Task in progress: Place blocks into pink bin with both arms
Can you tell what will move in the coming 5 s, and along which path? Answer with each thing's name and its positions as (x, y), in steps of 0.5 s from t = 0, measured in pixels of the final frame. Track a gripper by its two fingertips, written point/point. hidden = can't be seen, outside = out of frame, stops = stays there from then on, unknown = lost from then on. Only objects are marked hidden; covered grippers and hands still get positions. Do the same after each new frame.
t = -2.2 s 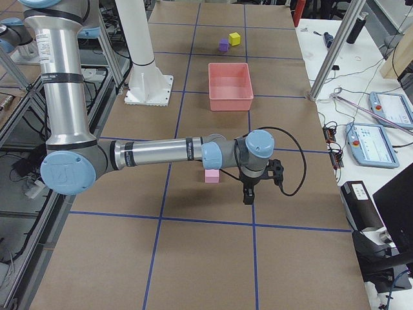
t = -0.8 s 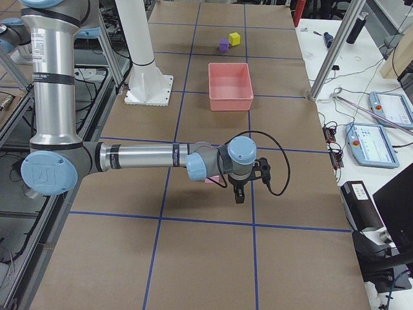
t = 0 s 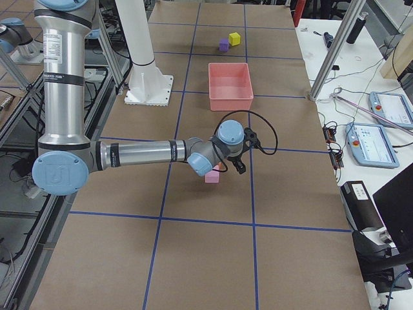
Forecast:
orange block: (214, 161) (214, 161) (214, 161) (214, 161) (217, 156) (223, 146) (229, 135) (231, 111) (231, 87) (230, 85) (227, 91)
robot's left gripper: outside outside outside outside outside outside outside (237, 5)/(236, 9) (234, 17)/(234, 21) (231, 24)/(231, 28) (228, 30)/(228, 35)
robot's right gripper: (228, 153)/(239, 170) (218, 148)/(232, 159) (211, 152)/(227, 159) (207, 152)/(222, 159) (205, 154)/(220, 161) (209, 154)/(219, 159) (227, 129)/(236, 137) (240, 94)/(245, 104) (236, 76)/(238, 85) (228, 79)/(229, 88) (227, 86)/(228, 95)

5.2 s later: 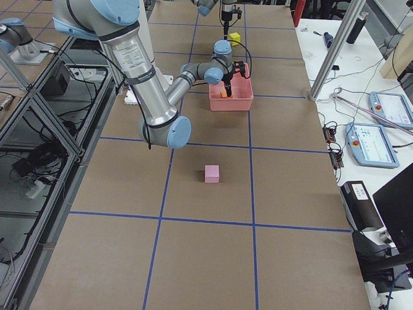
purple block: (223, 45) (223, 45) (223, 45) (224, 45) (227, 46) (226, 55) (226, 64) (225, 75) (225, 86) stops
robot's left gripper: (227, 32)/(226, 37) (224, 36)/(223, 42) (224, 39)/(223, 45) (224, 41)/(223, 45) (227, 40)/(227, 43) (225, 46)/(227, 49) (223, 63)/(225, 68) (225, 72)/(227, 79) (225, 71)/(228, 79) (227, 70)/(230, 77) (242, 47)/(245, 53)
robot's right gripper: (227, 85)/(229, 96) (230, 83)/(232, 95) (233, 82)/(235, 95) (235, 86)/(238, 99) (236, 102)/(239, 116) (233, 129)/(236, 144) (224, 152)/(224, 169) (219, 161)/(216, 177) (217, 161)/(214, 176) (212, 163)/(210, 178) (210, 166)/(209, 180)

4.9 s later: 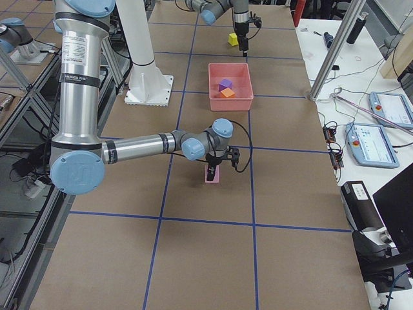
pink block: (212, 174) (217, 165) (228, 141) (238, 104) (233, 89) (231, 81) (235, 85) (239, 89) stops
yellow block: (234, 39) (234, 39) (234, 39) (234, 39) (234, 39) (234, 39) hidden hidden hidden (233, 44) (229, 52)
robot's left gripper: (241, 51)/(244, 57) (249, 23)/(249, 30) (252, 18)/(250, 25) (250, 22)/(246, 29) (240, 25)/(241, 31) (237, 26)/(242, 32) (236, 28)/(241, 34) (234, 31)/(238, 37) (234, 33)/(237, 38) (237, 34)/(239, 37) (235, 41)/(238, 43)
robot's right gripper: (210, 166)/(209, 180) (211, 166)/(210, 175) (227, 141)/(227, 150) (235, 93)/(235, 101) (228, 75)/(227, 83) (229, 76)/(228, 83) (230, 81)/(230, 88) (230, 77)/(230, 88) (235, 83)/(234, 96) (230, 118)/(229, 133) (227, 148)/(228, 163)

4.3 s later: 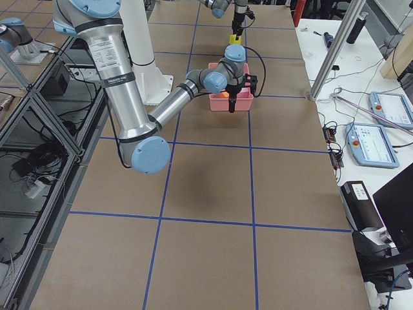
yellow block: (235, 40) (231, 48) (227, 56) (223, 64) (220, 72) (217, 79) stops
robot's left gripper: (235, 34)/(237, 38) (238, 34)/(241, 37) (228, 49)/(232, 52) (220, 59)/(222, 63) (219, 56)/(223, 63) (220, 37)/(219, 44) (234, 13)/(231, 19) (240, 2)/(238, 8) outside/(239, 5) stops
robot's right gripper: (233, 100)/(231, 114) (228, 136)/(229, 151) (226, 155)/(228, 171) (226, 159)/(228, 175) (226, 158)/(228, 174) (233, 155)/(235, 172) (240, 156)/(242, 174) (241, 166)/(242, 186) (236, 173)/(236, 194) (232, 177)/(232, 198) (234, 174)/(234, 195)

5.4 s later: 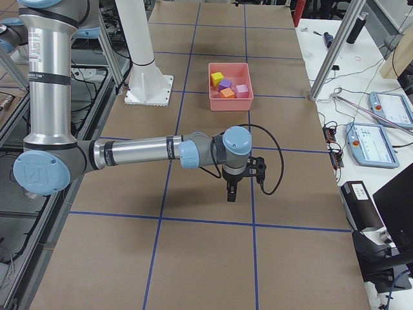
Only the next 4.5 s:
robot's right gripper: (231, 177)/(231, 198) (230, 184)/(228, 206) (228, 186)/(226, 208) (228, 187)/(225, 209) (229, 187)/(226, 209) (229, 188)/(226, 210) (231, 187)/(228, 209) stops

